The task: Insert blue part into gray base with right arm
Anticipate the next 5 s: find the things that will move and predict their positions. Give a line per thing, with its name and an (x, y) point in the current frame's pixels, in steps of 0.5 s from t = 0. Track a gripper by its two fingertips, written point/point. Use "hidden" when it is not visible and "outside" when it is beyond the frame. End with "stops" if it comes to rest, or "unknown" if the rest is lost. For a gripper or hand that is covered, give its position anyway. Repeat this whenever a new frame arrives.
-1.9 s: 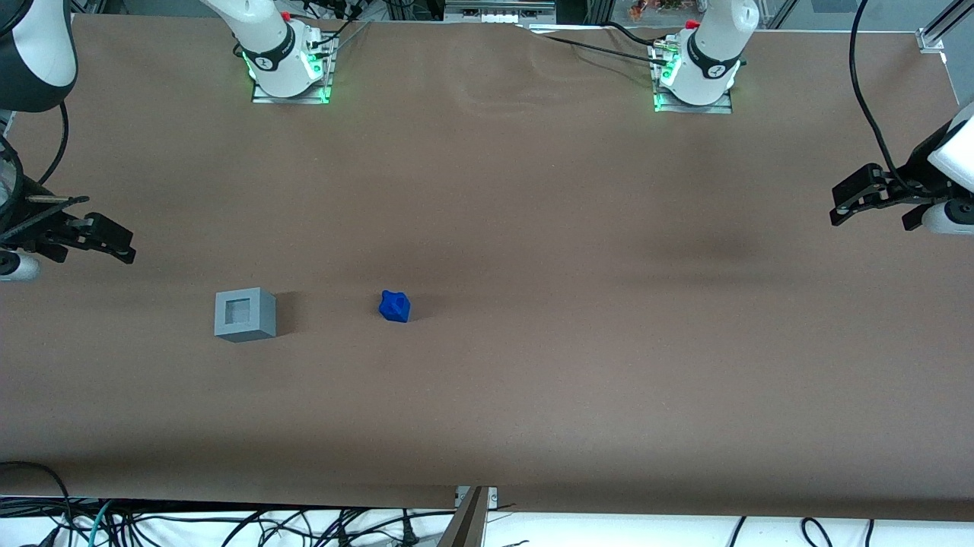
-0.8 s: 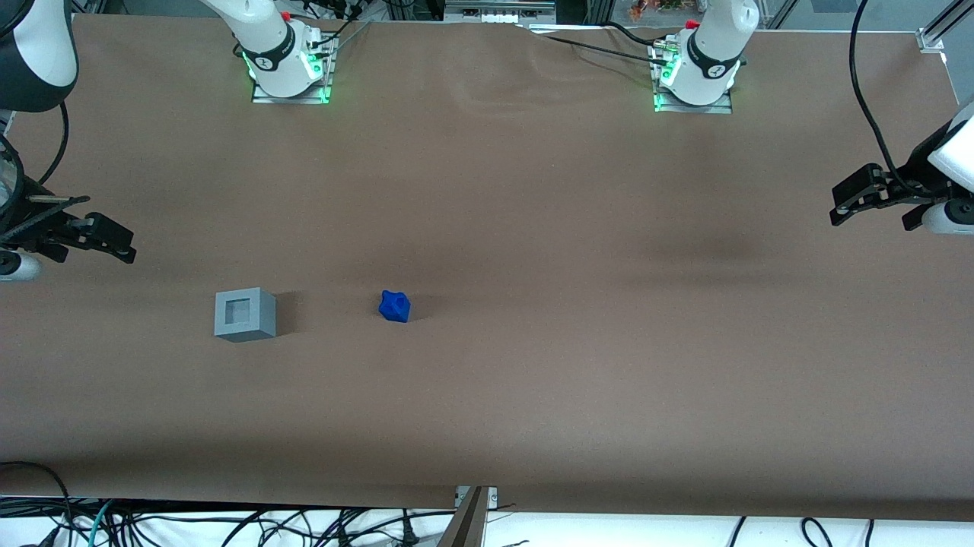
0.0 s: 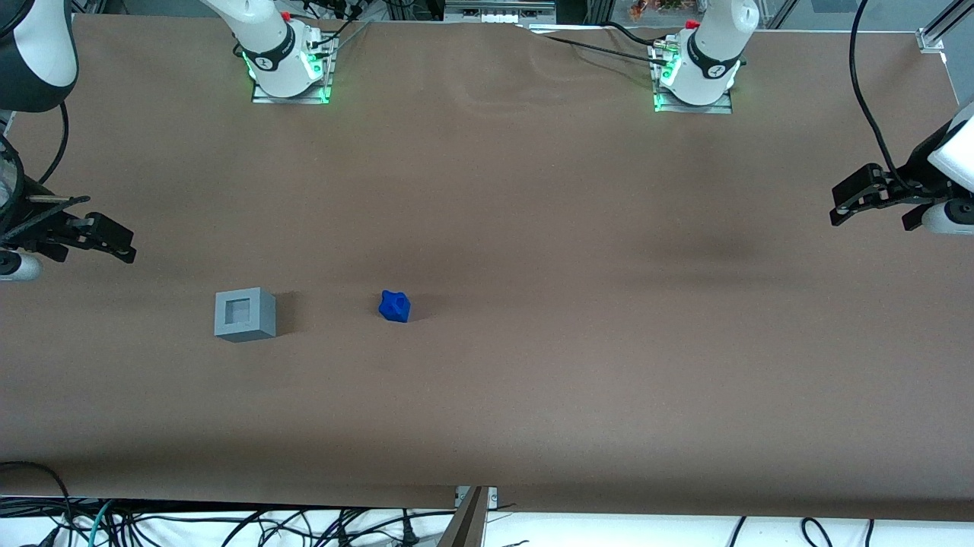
gripper: (69, 257)/(131, 258) (69, 257)/(131, 258) (82, 257)/(144, 257) (125, 252)/(184, 253) (265, 276)/(314, 285) (331, 297)/(375, 303) (350, 297)/(393, 304) (362, 297)/(404, 305) (370, 298)/(411, 306) (371, 299)/(411, 306) (382, 304)/(403, 308)

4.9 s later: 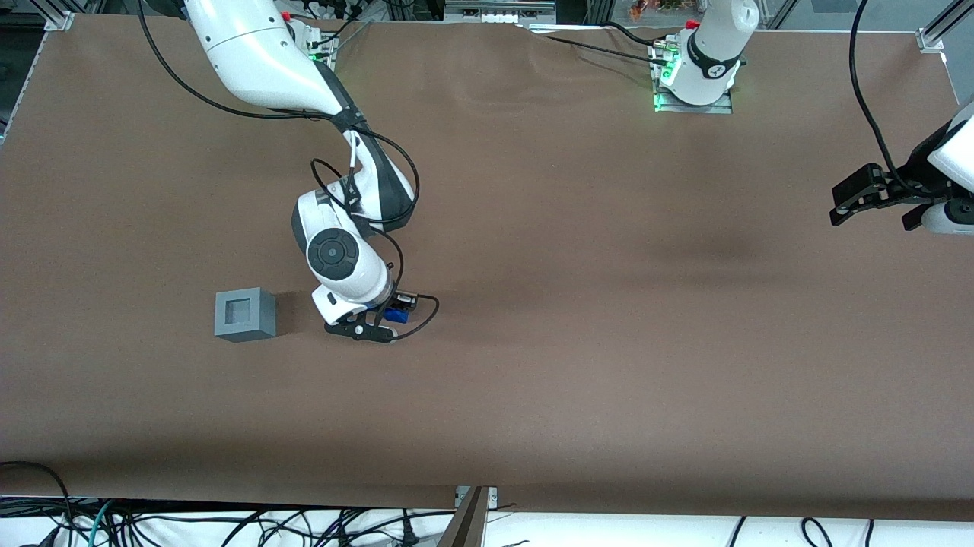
blue part: (394, 307) (339, 310) (283, 314) (238, 313) (225, 310) stops
gripper: (382, 304)/(404, 308) (373, 309)/(396, 312) (271, 319)/(296, 317) (216, 315)/(241, 310) (201, 312)/(226, 307) (206, 312)/(230, 307) stops

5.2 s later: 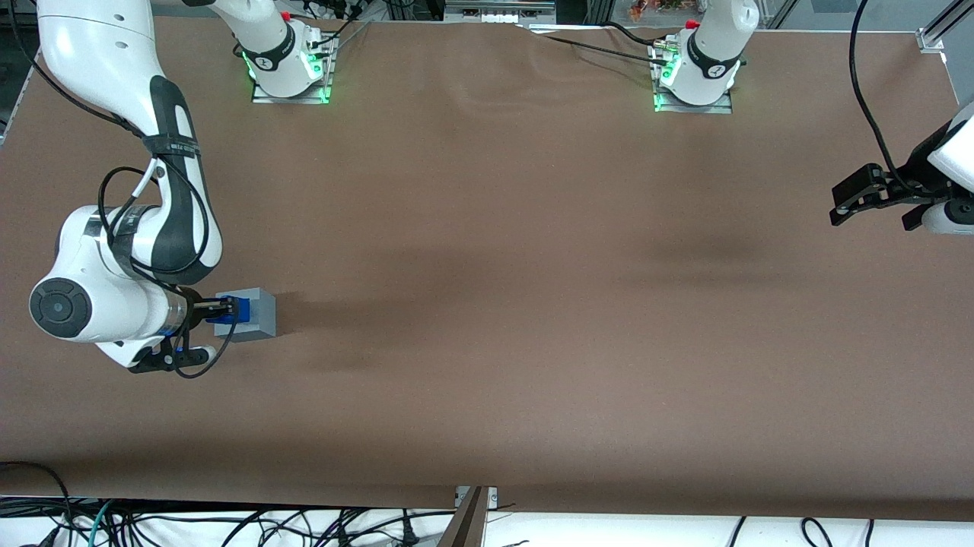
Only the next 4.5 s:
gripper: (211, 312)/(234, 309) (213, 313)/(236, 310) (211, 314)/(239, 311) (193, 323)/(239, 318) (138, 307)/(191, 301) (104, 295)/(162, 288) (54, 266)/(118, 259) (82, 249)/(145, 239) (79, 249)/(142, 240) unknown

